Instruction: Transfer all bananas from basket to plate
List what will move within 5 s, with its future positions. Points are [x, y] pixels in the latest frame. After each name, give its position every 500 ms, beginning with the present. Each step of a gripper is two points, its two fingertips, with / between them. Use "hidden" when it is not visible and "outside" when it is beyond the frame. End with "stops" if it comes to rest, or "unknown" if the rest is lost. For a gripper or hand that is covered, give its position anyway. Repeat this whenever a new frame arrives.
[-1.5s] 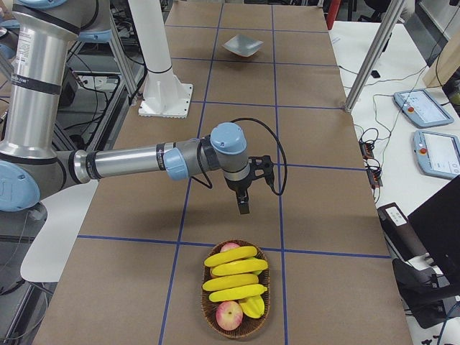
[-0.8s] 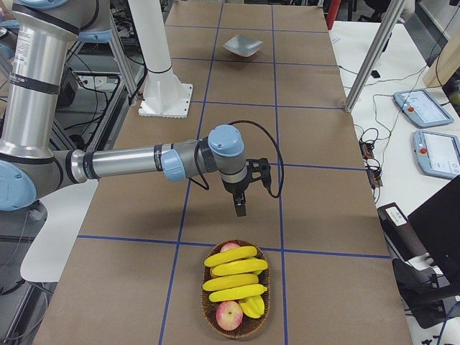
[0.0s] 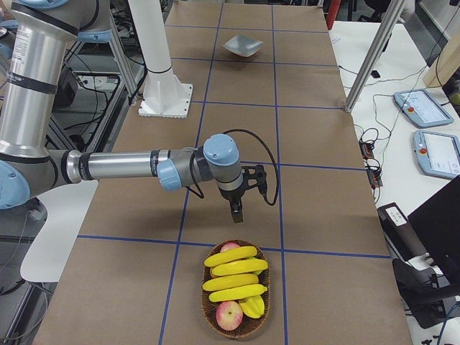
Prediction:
yellow banana: [231, 255] [231, 255] [231, 255] [231, 255] [231, 255] [230, 255] [230, 254] [231, 252] [234, 242] [237, 229] [239, 217]
yellow banana: [240, 267] [240, 267] [240, 267] [240, 267] [240, 267] [240, 267] [240, 267] [241, 267] [242, 263] [243, 259] [243, 255]
yellow banana: [230, 282] [230, 282] [230, 282] [230, 282] [230, 282] [230, 282] [230, 282] [231, 281] [232, 278] [233, 274] [234, 270]
yellow banana: [238, 293] [238, 293] [238, 293] [238, 293] [238, 293] [238, 293] [239, 292] [239, 292] [241, 288] [242, 284] [243, 280]
wicker basket: [236, 289] [236, 289] [236, 289] [236, 289] [236, 289] [236, 289] [236, 289] [236, 288] [238, 285] [239, 281] [240, 277]
red apple: [229, 315] [229, 315] [229, 315] [229, 315] [229, 315] [229, 315] [229, 315] [230, 315] [232, 311] [233, 307] [235, 302]
red apple: [231, 254] [231, 254] [231, 254] [231, 254] [231, 254] [232, 254] [232, 254] [233, 253] [233, 250] [234, 247] [235, 244]
yellow starfruit: [252, 305] [252, 305] [252, 305] [252, 305] [252, 305] [252, 305] [252, 305] [252, 304] [253, 300] [255, 295] [256, 291]
green pear: [252, 266] [252, 266] [252, 266] [252, 266] [252, 266] [252, 266] [252, 266] [252, 265] [253, 262] [254, 258] [255, 254]
orange-red mango: [221, 272] [221, 272] [221, 272] [221, 272] [221, 272] [221, 272] [222, 271] [222, 270] [223, 267] [224, 264] [225, 261]
robot's right gripper: [237, 196]/[240, 219] [225, 212]/[228, 236] [221, 224]/[223, 247] [219, 232]/[221, 256] [219, 238]/[222, 261] [219, 241]/[222, 262] [219, 245]/[221, 264] [221, 249]/[222, 260] [224, 239]/[226, 249] [227, 218]/[229, 228] [232, 209]/[235, 219]

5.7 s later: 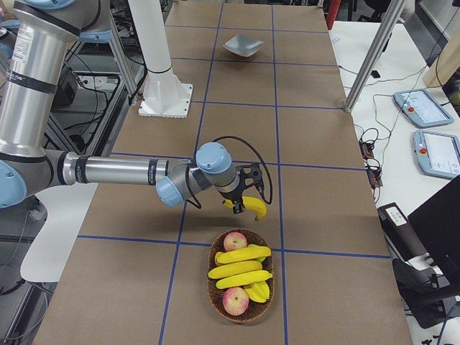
yellow banana: [248, 206] [266, 178] [273, 147] [279, 115] [277, 91] [262, 76] [257, 69] [255, 65] [255, 63] [256, 63] [254, 58]
robot's left gripper: [259, 3]/[257, 7] [263, 7]/[262, 11] [268, 17]/[268, 21] [270, 29]/[271, 33] [269, 41]/[272, 45] [271, 50]/[277, 52] [267, 57]/[276, 58] [260, 63]/[270, 65] [257, 65]/[267, 68] [258, 68]/[264, 69] [258, 69]/[262, 70]
robot's right gripper: [241, 198]/[243, 208] [259, 171]/[259, 181] [268, 141]/[268, 151] [278, 107]/[276, 116] [269, 80]/[267, 88] [255, 67]/[253, 75] [248, 61]/[246, 70] [248, 59]/[247, 67] [249, 57]/[248, 66] stops

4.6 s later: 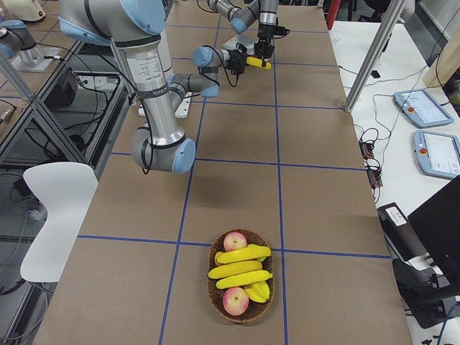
yellow banana: [256, 63] [254, 58] [251, 53] [249, 47] [247, 40] [245, 40] [242, 45] stops
robot's left gripper: [258, 68]/[263, 69] [258, 69]/[262, 70] [256, 64]/[259, 65] [252, 52]/[254, 53] [250, 42]/[250, 45] stops
robot's right gripper: [249, 56]/[248, 65] [249, 54]/[247, 68] [248, 62]/[245, 81] [248, 77]/[245, 95] [249, 83]/[246, 102] [249, 86]/[246, 104] [249, 88]/[246, 106] [253, 94]/[251, 112] [258, 125]/[258, 144] [260, 182]/[263, 205] [254, 226]/[258, 252]

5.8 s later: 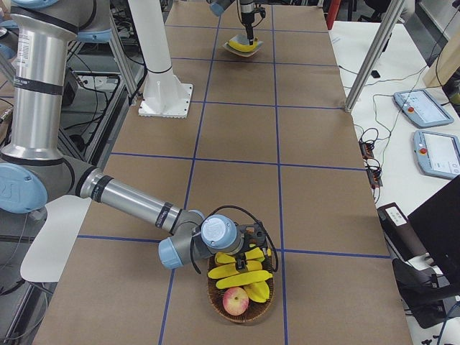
yellow banana: [244, 254] [241, 252] [240, 249] [246, 238] [267, 216] [272, 174] [275, 128] [273, 96] [266, 84] [261, 76] [259, 74]
yellow banana: [244, 279] [248, 276] [252, 274] stops
red apple: [236, 301] [241, 302] [246, 302] [243, 300] stops
robot's left gripper: [249, 42]/[251, 48] [249, 42]/[251, 48] [249, 43]/[251, 48] [249, 44]/[251, 49] [252, 47]/[254, 51] [259, 52]/[263, 55] [262, 54]/[266, 54] [256, 61]/[260, 61] [258, 65]/[264, 64] [257, 69]/[264, 68] [257, 73]/[264, 72]
robot's right gripper: [240, 238]/[245, 263] [238, 243]/[243, 263] [240, 245]/[243, 255] [246, 236]/[249, 247] [263, 214]/[265, 225] [275, 158]/[276, 169] [277, 112]/[277, 121] [266, 90]/[266, 98] [256, 79]/[256, 87] [252, 73]/[253, 81] [250, 71]/[251, 79]

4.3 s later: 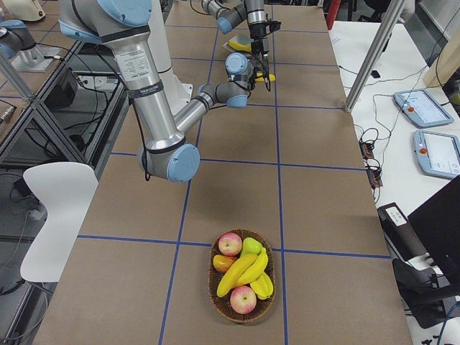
yellow banana: [262, 78] [260, 75] [258, 73] [257, 72] [256, 71] [254, 57] [253, 41] [251, 33] [250, 30] [248, 30] [247, 34]
robot's left gripper: [258, 67]/[264, 66] [257, 70]/[264, 70] [257, 74]/[264, 74] [257, 77]/[261, 77] [257, 78]/[260, 78] [256, 68]/[258, 68] [258, 48]/[258, 50] [254, 35]/[254, 39] [252, 32]/[252, 37] [253, 35]/[252, 40] [251, 38]/[250, 44]
robot's right gripper: [254, 74]/[254, 83] [251, 72]/[252, 80] [249, 70]/[250, 78] [248, 69]/[249, 77] [246, 65]/[250, 81] [244, 77]/[247, 95] [250, 96]/[252, 114] [253, 98]/[254, 117] stops

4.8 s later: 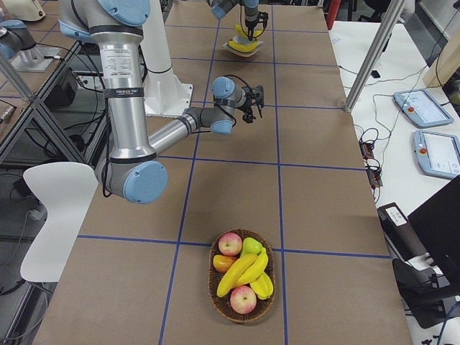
yellow banana: [248, 33] [246, 37] [244, 40] stops
robot's right gripper: [254, 100]/[254, 118] [254, 100]/[254, 118] [257, 102]/[257, 120] [264, 128]/[264, 148] [262, 178]/[266, 200] [241, 230]/[251, 252] [227, 260]/[242, 279] [223, 264]/[239, 282] [224, 263]/[240, 278] [229, 267]/[241, 278] [234, 269]/[243, 277]

